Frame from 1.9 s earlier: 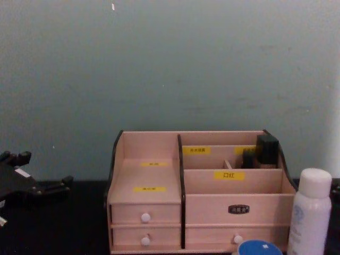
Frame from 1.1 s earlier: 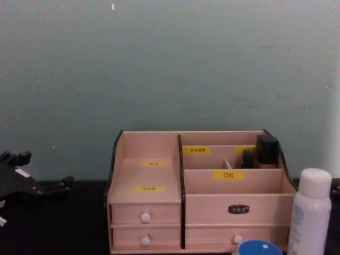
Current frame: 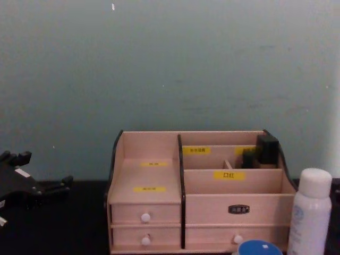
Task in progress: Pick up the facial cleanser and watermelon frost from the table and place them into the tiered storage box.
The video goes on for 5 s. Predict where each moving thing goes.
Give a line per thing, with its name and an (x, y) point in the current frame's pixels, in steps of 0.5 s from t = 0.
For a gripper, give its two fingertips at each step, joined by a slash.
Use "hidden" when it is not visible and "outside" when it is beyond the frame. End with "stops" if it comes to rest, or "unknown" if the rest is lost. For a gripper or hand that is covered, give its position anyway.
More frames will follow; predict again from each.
white spray bottle: (310, 218) (310, 218) (310, 218) (310, 218) (310, 218) (310, 218) (311, 217) (313, 214) (316, 197) (319, 180) (294, 155)
right gripper: outside outside outside outside (294, 222)/(317, 199) (294, 219)/(315, 200) (295, 216)/(314, 201) (296, 210)/(314, 198) (301, 189)/(319, 179) (305, 169)/(323, 159) (281, 144)/(299, 136)

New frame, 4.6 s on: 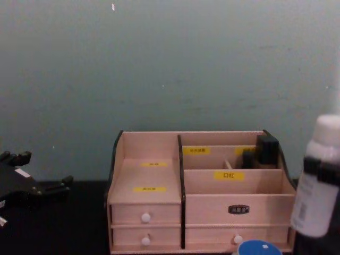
white spray bottle: (320, 176) (288, 150) (256, 124) (232, 110) (222, 116) (218, 123) (214, 130) (214, 138) (213, 146) (213, 151) (213, 152)
right gripper: (306, 165)/(324, 155) (275, 139)/(293, 131) (243, 114)/(261, 108) (219, 101)/(236, 95) (210, 106)/(225, 100) (205, 113)/(221, 107) (201, 120)/(217, 114) (200, 130)/(216, 124) (200, 140)/(215, 133) (198, 146)/(216, 138) (195, 148)/(221, 137)

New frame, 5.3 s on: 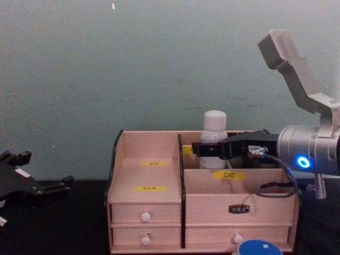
right gripper: (194, 149)/(223, 136) (199, 139)/(233, 127) (217, 171)/(249, 154) (237, 213)/(267, 189) (257, 254)/(284, 225) (258, 254)/(285, 240) (251, 254)/(278, 239) (247, 254)/(274, 241) (242, 254)/(270, 242) (241, 254)/(267, 243) (242, 254)/(264, 244)

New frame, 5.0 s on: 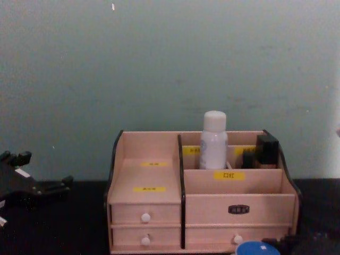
clear jar with blue lid: (257, 253) (256, 251) (251, 231) (229, 185) (199, 157) (181, 159) (162, 160) (151, 162) (151, 163) stops
right gripper: (242, 254)/(264, 244) (242, 254)/(264, 240) (238, 232)/(260, 213) (216, 178)/(239, 160) (185, 149)/(209, 134) (167, 150)/(191, 137) (149, 151)/(173, 140) (137, 152)/(162, 141) (136, 153)/(164, 141) (135, 154)/(166, 141) (161, 128)/(196, 117)

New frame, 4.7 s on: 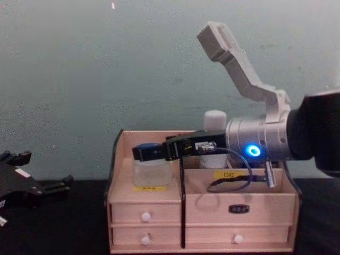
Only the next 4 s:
right gripper: (134, 154)/(167, 141) (179, 111)/(215, 101) (224, 67)/(263, 61) (299, 115)/(339, 118) (299, 161)/(338, 166) (298, 165)/(337, 169) stops

